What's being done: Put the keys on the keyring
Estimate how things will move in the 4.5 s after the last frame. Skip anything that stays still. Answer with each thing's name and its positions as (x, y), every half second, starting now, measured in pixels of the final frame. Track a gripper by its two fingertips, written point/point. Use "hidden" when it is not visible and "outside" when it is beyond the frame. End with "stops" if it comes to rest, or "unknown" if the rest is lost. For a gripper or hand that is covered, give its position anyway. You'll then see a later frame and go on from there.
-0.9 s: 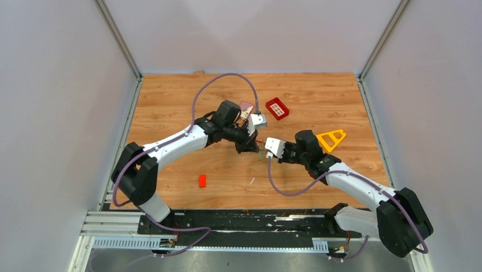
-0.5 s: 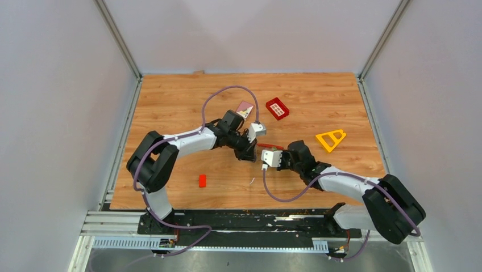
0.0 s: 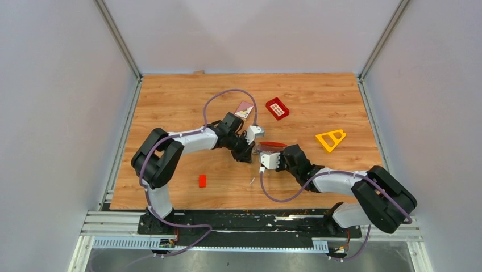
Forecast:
robot's left gripper: (251, 162)/(251, 162) (243, 145)/(247, 152) (238, 139)/(243, 152) (232, 132)/(240, 149) (211, 115)/(225, 131) (180, 106)/(201, 116) (182, 105)/(202, 115) (174, 111)/(196, 121) (170, 118)/(192, 128) (171, 120)/(192, 129)
robot's right gripper: (285, 151)/(286, 149) (285, 146)/(285, 145) (283, 146)/(284, 140) (280, 149)/(284, 131) (280, 153)/(287, 132) (284, 132)/(302, 116) (289, 125)/(310, 113) (294, 124)/(317, 113) (303, 128)/(328, 117) (304, 128)/(330, 117)

